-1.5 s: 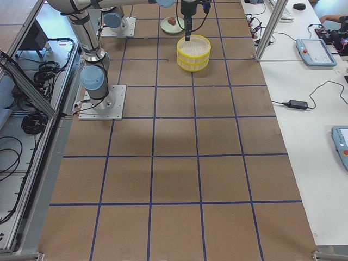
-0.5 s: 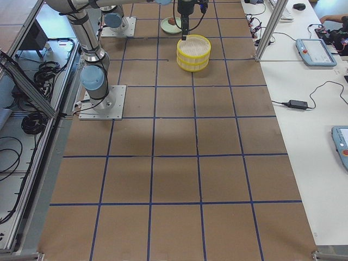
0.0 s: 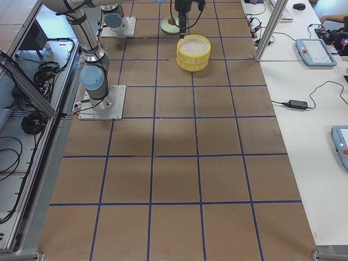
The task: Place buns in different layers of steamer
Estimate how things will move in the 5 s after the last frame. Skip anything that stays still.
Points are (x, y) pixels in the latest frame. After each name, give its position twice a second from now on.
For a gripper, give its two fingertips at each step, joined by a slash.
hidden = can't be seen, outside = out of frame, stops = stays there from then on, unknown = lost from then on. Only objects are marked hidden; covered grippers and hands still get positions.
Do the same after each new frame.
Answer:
yellow top steamer layer: (194, 49) (194, 49) (194, 49) (194, 49) (194, 49) (194, 48) (194, 48) (195, 50) (197, 60) stops
robot's left gripper: outside/(176, 4) (181, 11)/(179, 18) (178, 20)/(176, 26) (176, 23)/(175, 28) (178, 25)/(178, 25) (186, 15)/(186, 15) (187, 15)/(187, 15) (187, 19)/(187, 19) (188, 26)/(188, 27) (192, 39)/(192, 39) (191, 35)/(194, 40)
robot's right gripper: (181, 24)/(182, 35) (188, 29)/(189, 40) (195, 38)/(196, 49) (197, 45)/(196, 55) (197, 52)/(197, 62) (195, 57)/(195, 63) (195, 60)/(195, 61) (196, 58)/(195, 59) (200, 71)/(200, 72) (200, 79)/(200, 80) (200, 79)/(200, 80)

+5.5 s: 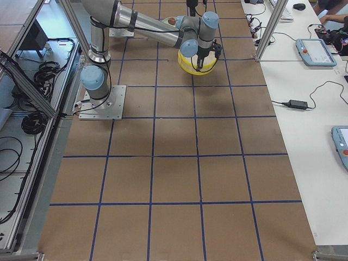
yellow top steamer layer: (197, 60) (193, 50) (193, 47) (194, 48) stops
robot's left gripper: (192, 17)/(193, 24) outside/(183, 3) outside (177, 3)/(176, 10) (174, 7)/(172, 15) (174, 12)/(173, 19) (177, 15)/(176, 21) (174, 15)/(173, 21) (173, 16)/(172, 23) (173, 20)/(173, 22) (185, 12)/(185, 13)
robot's right gripper: (198, 69)/(198, 70) (191, 57)/(191, 58) (191, 56)/(191, 56) (193, 57)/(193, 58) (193, 58)/(193, 59) (193, 58)/(192, 59) (193, 58)/(193, 59) (192, 59)/(191, 61) (193, 56)/(191, 62) (195, 47)/(193, 57) (183, 35)/(182, 45)

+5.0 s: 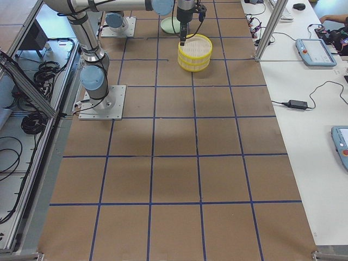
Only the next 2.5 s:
robot's left gripper: (184, 12)/(184, 13) (189, 17)/(189, 18) (193, 31)/(194, 31) (192, 31)/(195, 35) (193, 26)/(195, 32) (189, 4)/(190, 11)

